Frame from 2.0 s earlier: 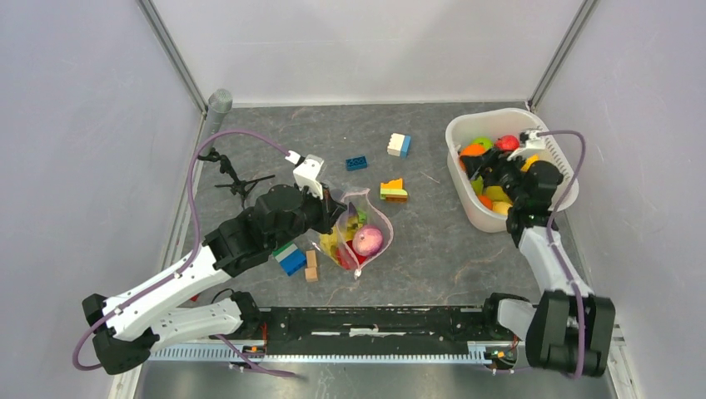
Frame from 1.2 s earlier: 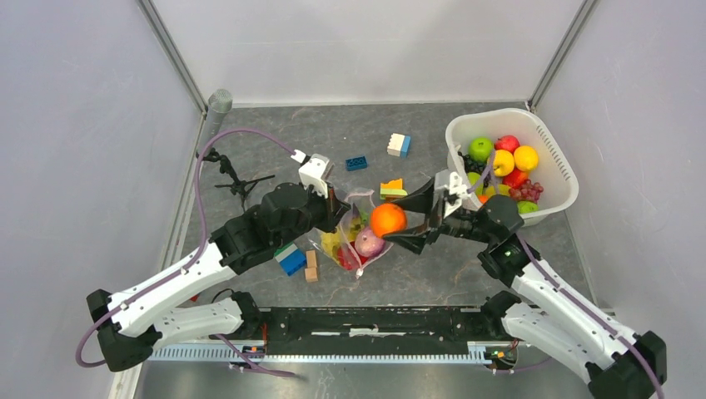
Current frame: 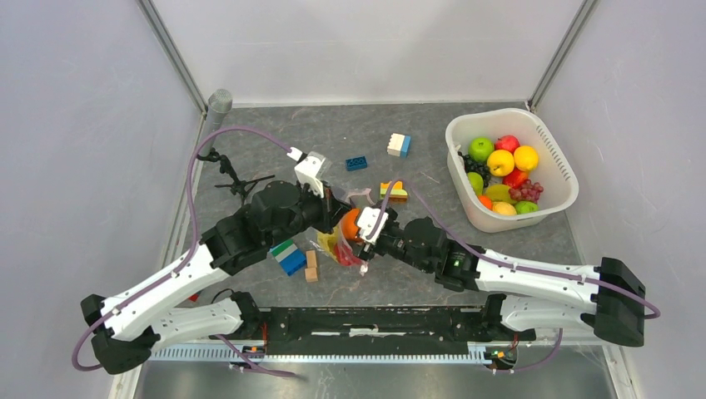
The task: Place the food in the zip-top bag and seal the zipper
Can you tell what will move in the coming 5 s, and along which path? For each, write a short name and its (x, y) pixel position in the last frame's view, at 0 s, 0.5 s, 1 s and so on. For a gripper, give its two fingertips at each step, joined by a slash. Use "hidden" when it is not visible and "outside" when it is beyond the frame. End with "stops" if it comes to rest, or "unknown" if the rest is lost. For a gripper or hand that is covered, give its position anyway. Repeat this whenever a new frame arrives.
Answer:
yellow lemon: (526, 158) (526, 158) (526, 158) (526, 158) (526, 158) (526, 158) (526, 158) hidden hidden hidden (527, 136)
robot's right gripper: (345, 238)/(359, 210) (347, 242)/(362, 209) (358, 244)/(358, 244) (355, 238)/(355, 238) (364, 218)/(366, 214) (401, 195)/(418, 182) (470, 151)/(501, 150) (511, 151)/(540, 165) (516, 147)/(541, 163) (519, 147)/(540, 163) (521, 140)/(540, 154)

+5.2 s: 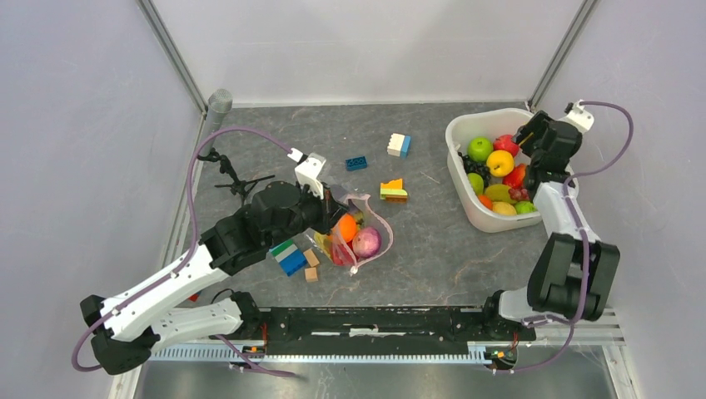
clear zip-top bag: (352, 233) (351, 234) (351, 234) (347, 234) (347, 232) (347, 229) (349, 226) (354, 217) stops
yellow lemon: (527, 136) (473, 158) (401, 204) (365, 223) (366, 215) (364, 209) (364, 207) (353, 190) (348, 193) (355, 199) (354, 198)
purple onion: (365, 241) (364, 242) (364, 242) (362, 243) hidden hidden hidden hidden (374, 217) stops
red pepper: (344, 252) (343, 252) (343, 252) (344, 252) (345, 251) (347, 250) (351, 248) (367, 236) (366, 237) (363, 247) (363, 244)
robot's left gripper: (348, 206)/(348, 206) (346, 208)/(346, 208) (347, 207)/(347, 207) (348, 207)/(348, 207) (352, 205)/(352, 205) (357, 206)/(357, 206) (356, 205)/(356, 205) (354, 205)/(354, 205) (348, 203)/(348, 203) (343, 195)/(343, 195) (342, 193)/(342, 193)
robot's right gripper: (525, 130)/(546, 143) (457, 142)/(475, 142) (390, 209)/(399, 186) (357, 238)/(371, 216) (358, 222)/(382, 209) (350, 210)/(375, 200) (346, 220)/(369, 208) (341, 196)/(363, 185) (338, 202)/(362, 181) (363, 227)/(377, 198) (384, 248)/(399, 220)

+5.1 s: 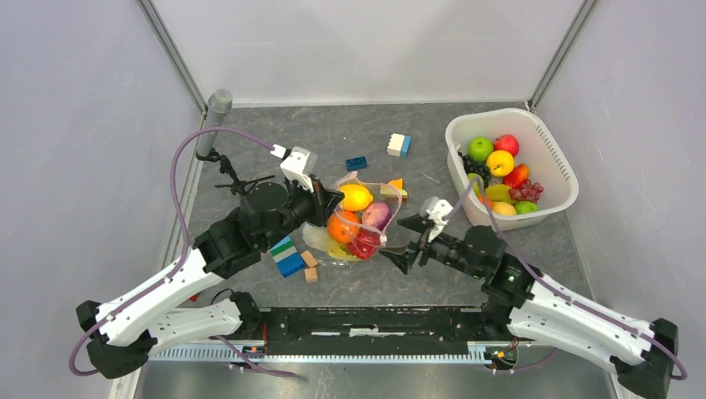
robot's right gripper: (380, 248)/(396, 222) (368, 247)/(382, 230) (379, 240)/(395, 226) (372, 255)/(390, 232) (360, 267)/(376, 241) (361, 252)/(379, 231) (372, 235)/(381, 228) stops

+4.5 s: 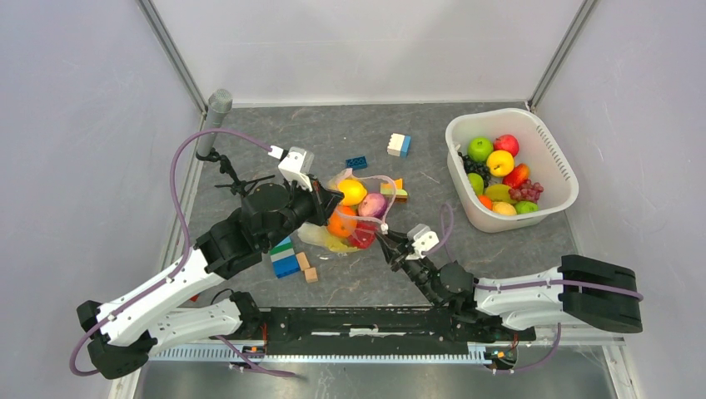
clear zip-top bag: (350, 215) (350, 215) (350, 217) (349, 215) (349, 215) (348, 215) (349, 212) (360, 204) (352, 219) (333, 242) (341, 248)
orange: (342, 220) (342, 222) (341, 223) (340, 222) (340, 222) (340, 221) (340, 220) (347, 204) (348, 225) (346, 256) (354, 258)
yellow lemon: (350, 192) (351, 192) (352, 194) (350, 193) (349, 193) (349, 193) (348, 191) (360, 179) (341, 207) (317, 263) (330, 272)
purple onion: (372, 206) (372, 207) (371, 209) (371, 207) (370, 206) (370, 206) (370, 205) (375, 193) (354, 202) (324, 235) (330, 244)
robot's left gripper: (342, 193)/(342, 193) (342, 193)/(342, 193) (342, 194)/(342, 194) (341, 194)/(341, 194) (341, 194)/(341, 194) (341, 194)/(341, 194) (339, 193)/(342, 194) (308, 164)/(338, 175) (291, 165)/(323, 179) (320, 167)/(345, 195) (358, 193)/(367, 218)
robot's right gripper: (375, 230)/(379, 227) (373, 231)/(379, 226) (367, 231)/(375, 225) (371, 227)/(372, 226) (370, 226)/(374, 224) (372, 224)/(373, 224) (375, 223)/(375, 223) (381, 195)/(381, 195) (355, 199)/(355, 199) (361, 210)/(361, 210) (363, 207)/(363, 207)

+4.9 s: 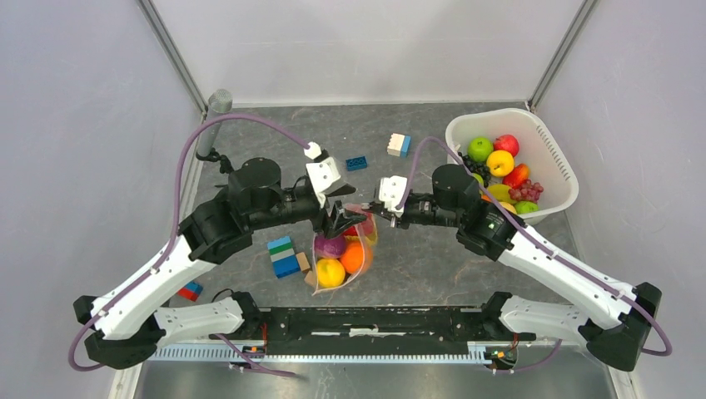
clear zip-top bag: (341, 248) (341, 249) (341, 249) (341, 249) (340, 244) (341, 239) (343, 235) (345, 236) (362, 225) (368, 214) (376, 165)
orange: (354, 258) (354, 258) (354, 258) (354, 259) (352, 255) (350, 251) (349, 247) (353, 246) (367, 231) (369, 219) (378, 170)
yellow lemon: (330, 272) (329, 273) (328, 273) (328, 273) (322, 264) (319, 255) (319, 248) (322, 246) (337, 227) (343, 207) (348, 170)
purple onion: (330, 244) (329, 244) (329, 245) (329, 246) (328, 238) (333, 231) (341, 226) (344, 224) (362, 206) (370, 192) (365, 150)
red pepper: (353, 228) (354, 227) (354, 227) (355, 227) (360, 224) (365, 222) (370, 220) (373, 219) (389, 209) (397, 204) hidden
robot's left gripper: (357, 191)/(367, 217) (371, 204)/(374, 215) (366, 207)/(367, 212) (369, 206)/(370, 210) (364, 210)/(364, 210) (350, 210)/(351, 211) (351, 215)/(351, 215) (348, 212)/(348, 212) (322, 206)/(323, 207) (300, 188)/(326, 216) (283, 179)/(315, 201)
robot's right gripper: (363, 207)/(363, 207) (364, 208)/(364, 208) (364, 208)/(364, 208) (364, 208)/(364, 208) (365, 207)/(365, 207) (384, 195)/(384, 195) (370, 213)/(375, 187) (369, 200)/(369, 200) (397, 180)/(397, 180) (402, 178)/(402, 178) (377, 123)/(377, 123)

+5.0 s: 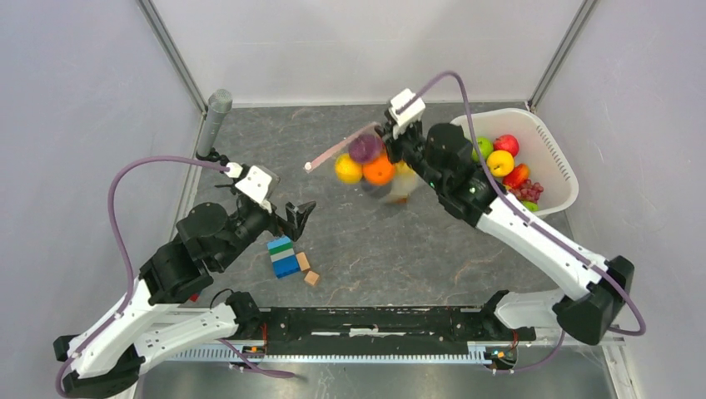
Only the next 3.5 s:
clear zip-top bag: (376, 163) (366, 206) (356, 244) stops
orange: (378, 169) (366, 210) (354, 246) (355, 248) stops
yellow lemon: (349, 169) (340, 219) (332, 264) stops
purple onion: (365, 148) (362, 208) (359, 263) (360, 264) stops
robot's left gripper: (283, 179)/(315, 201) (278, 179)/(311, 198) (291, 180)/(323, 200) (303, 190)/(334, 207) (305, 203)/(336, 215) (287, 203)/(319, 206) (279, 200)/(310, 198) (266, 197)/(297, 192)
robot's right gripper: (378, 125)/(378, 125) (371, 216)/(371, 215) (377, 255)/(381, 231) (363, 241)/(368, 233) (383, 245)/(393, 231) (415, 186)/(447, 175) (437, 166)/(476, 161) (431, 178)/(467, 173)

